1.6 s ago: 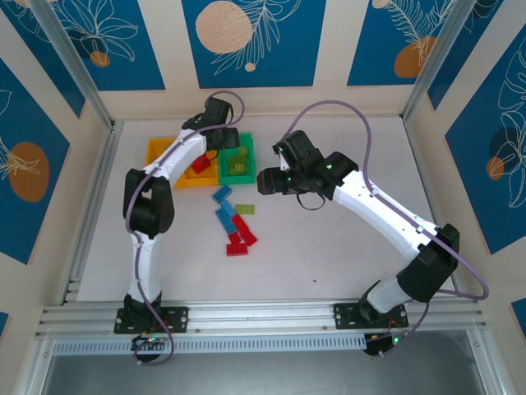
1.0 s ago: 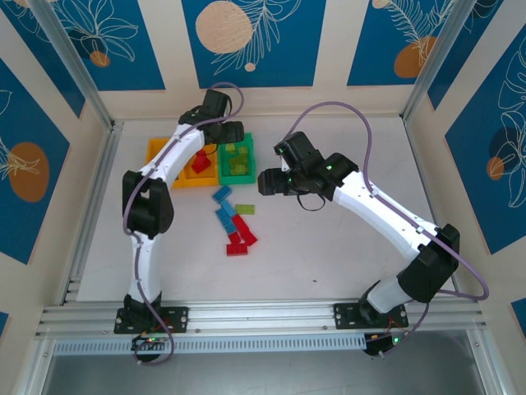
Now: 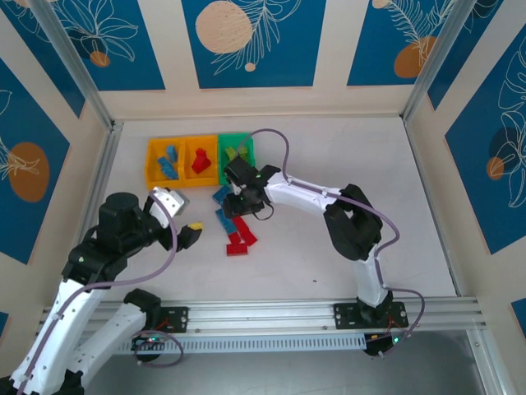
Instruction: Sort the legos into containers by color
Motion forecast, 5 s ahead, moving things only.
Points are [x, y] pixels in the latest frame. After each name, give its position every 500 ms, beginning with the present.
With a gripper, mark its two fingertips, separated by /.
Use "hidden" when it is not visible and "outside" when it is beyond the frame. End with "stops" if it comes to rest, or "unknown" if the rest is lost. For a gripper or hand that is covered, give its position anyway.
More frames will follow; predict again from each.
blue lego brick: hidden hidden hidden [225, 207] hidden [167, 165] hidden [167, 164] stops
robot's left gripper: [180, 201]/[201, 223] [186, 199]/[207, 220] [188, 199]/[208, 219] [177, 193]/[202, 206] [158, 188]/[185, 183] [158, 190]/[186, 184] [159, 194]/[186, 186] [176, 203]/[201, 195] [182, 203]/[208, 200] [185, 204]/[211, 202] [179, 200]/[204, 195]
robot's right gripper: [230, 213]/[243, 209] [222, 207]/[231, 204] [222, 206]/[231, 203] [217, 181]/[220, 180] [179, 154]/[182, 154] [167, 147]/[178, 146] [184, 143]/[199, 142] [246, 210]/[263, 207] [246, 239]/[261, 236] [254, 234]/[258, 233] [214, 170]/[219, 169]

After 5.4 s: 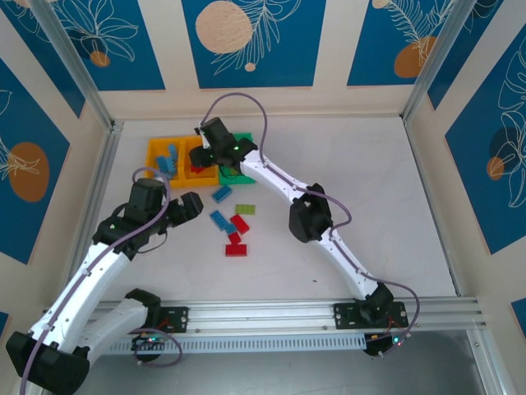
blue lego brick: [219, 220] [219, 220] [219, 220] [217, 222] hidden [166, 162] [167, 159] hidden [167, 159] stops
green lego brick: [245, 209] [245, 209] [245, 209] [245, 209] [245, 209] [245, 209] [245, 209] [245, 209] [246, 210] [247, 201] [239, 160]
robot's left gripper: [172, 214]/[197, 202] [182, 223]/[206, 210] [209, 229]/[226, 219] [215, 224]/[224, 220] [173, 181]/[180, 176] [162, 160]/[175, 151] [175, 153]/[191, 148] [182, 192]/[206, 207] [182, 195]/[206, 217] [196, 209]/[211, 238] [189, 196]/[213, 215]
robot's right gripper: [194, 157]/[205, 154] [225, 148]/[239, 145] [263, 184]/[285, 183] [257, 193]/[277, 190] [248, 205]/[266, 200] [251, 203]/[271, 198] [251, 204]/[272, 202] [235, 202]/[261, 206] [237, 208]/[258, 210] [246, 204]/[263, 205] [229, 144]/[247, 145]

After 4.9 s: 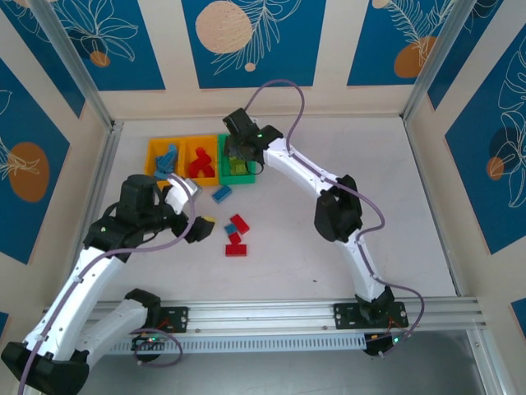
red lego brick: [236, 250] [236, 250] [236, 250] [236, 251] hidden hidden hidden [193, 153] stops
robot's left gripper: [193, 198]/[214, 220] [188, 201]/[214, 207] [212, 242]/[240, 245] [223, 251]/[250, 256] [230, 248]/[246, 251] [192, 182]/[208, 178] [190, 149]/[212, 145] [188, 151]/[211, 152] [204, 184]/[221, 190] [212, 189]/[226, 194] [219, 194]/[227, 198]
robot's right gripper: [232, 149]/[249, 151] [224, 145]/[248, 142] [265, 150]/[292, 149] [283, 173]/[310, 174] [284, 176]/[311, 177] [274, 173]/[300, 176] [271, 180]/[297, 183] [252, 194]/[277, 196] [247, 190]/[271, 192] stops

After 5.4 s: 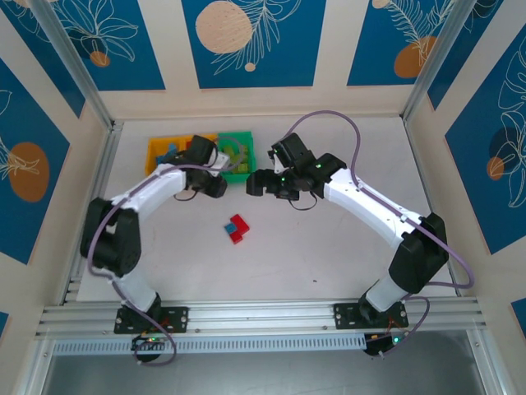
red lego brick: [240, 224] [240, 224] [240, 224] [240, 224] [240, 224] [244, 220] [252, 217] [262, 214] [245, 187] [231, 166] hidden
robot's left gripper: [213, 187]/[221, 190] [163, 154]/[172, 154] [155, 152]/[173, 149] [194, 168]/[209, 175] [194, 206]/[208, 238] [196, 207]/[210, 237] [196, 205]/[211, 234] [200, 206]/[214, 236] [200, 208]/[214, 237] [176, 187]/[204, 193] [168, 200]/[193, 192]
robot's right gripper: [251, 189]/[275, 192] [254, 190]/[278, 193] [255, 190]/[279, 194] [247, 208]/[270, 208] [239, 228]/[256, 226] [242, 227]/[252, 226] [258, 217]/[273, 215] [256, 211]/[269, 207] [257, 206]/[265, 204] [218, 152]/[227, 150] [196, 146]/[212, 142]

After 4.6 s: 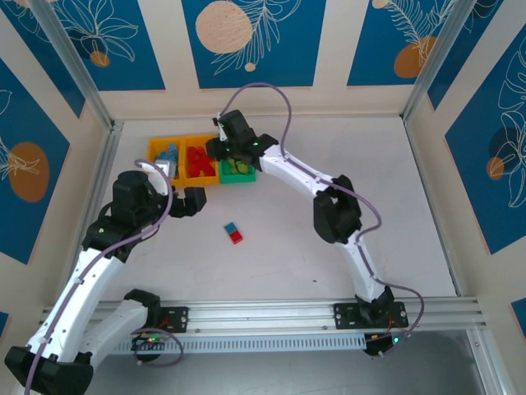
small blue lego brick: [230, 228] [230, 228] [230, 228] [230, 228] [228, 230] hidden [169, 157] [171, 162] stops
robot's left gripper: [176, 188]/[203, 190] [171, 207]/[194, 197] [206, 237]/[227, 223] [226, 235]/[239, 228] [224, 231]/[232, 228] [177, 170]/[184, 166] [165, 152]/[178, 143] [170, 144]/[185, 139] [185, 180]/[204, 203] [196, 203]/[206, 239] [195, 187]/[212, 219]
robot's right gripper: [210, 149]/[218, 147] [198, 145]/[215, 141] [249, 156]/[271, 152] [276, 182]/[299, 181] [265, 207]/[287, 206] [255, 213]/[277, 212] [257, 217]/[279, 217] [243, 229]/[265, 225] [226, 243]/[245, 234] [231, 236]/[239, 231] [214, 159]/[222, 157]

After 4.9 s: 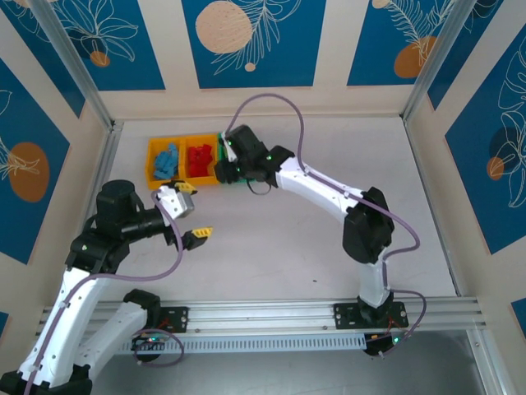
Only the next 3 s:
robot's left gripper: [198, 193]/[212, 227] [181, 179]/[206, 200] [159, 182]/[191, 187] [150, 203]/[182, 205] [153, 201]/[182, 202] [156, 192]/[184, 193] unknown
robot's right gripper: [219, 173]/[228, 170] [202, 163]/[213, 159] [220, 162]/[233, 156] [311, 182]/[335, 178] [335, 190]/[359, 191] [335, 185]/[361, 186] unknown

